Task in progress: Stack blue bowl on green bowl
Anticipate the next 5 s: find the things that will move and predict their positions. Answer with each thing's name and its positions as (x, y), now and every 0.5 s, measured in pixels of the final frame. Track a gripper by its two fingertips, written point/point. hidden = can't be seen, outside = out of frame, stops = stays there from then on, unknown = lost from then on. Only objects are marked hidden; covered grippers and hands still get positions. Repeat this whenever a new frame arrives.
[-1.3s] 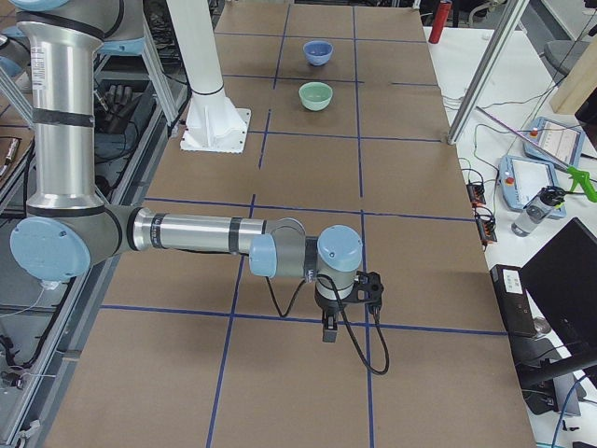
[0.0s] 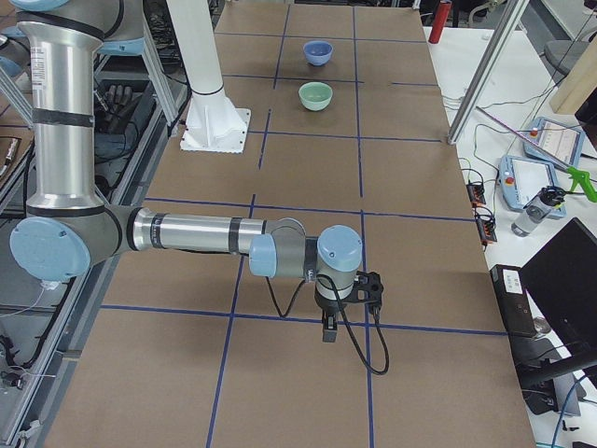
blue bowl: (318, 52) (318, 52) (318, 52) (319, 50) (321, 48) (323, 45) (322, 64) (319, 80) (317, 90) stops
left gripper: outside outside (318, 44)/(317, 40) (319, 42)/(318, 38) (320, 39)/(319, 36) (322, 37)/(321, 34) (319, 55)/(318, 53) (315, 70)/(313, 68) (312, 80)/(311, 78) (313, 83)/(311, 80) (317, 76)/(313, 73)

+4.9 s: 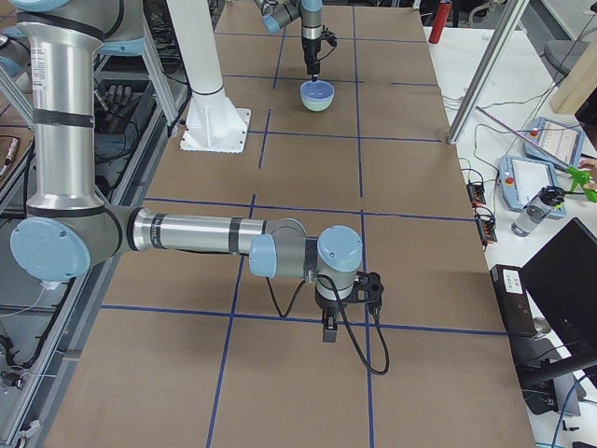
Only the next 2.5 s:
left gripper: (315, 82)/(312, 78) (325, 44)/(323, 41) (332, 19)/(331, 16) outside outside outside

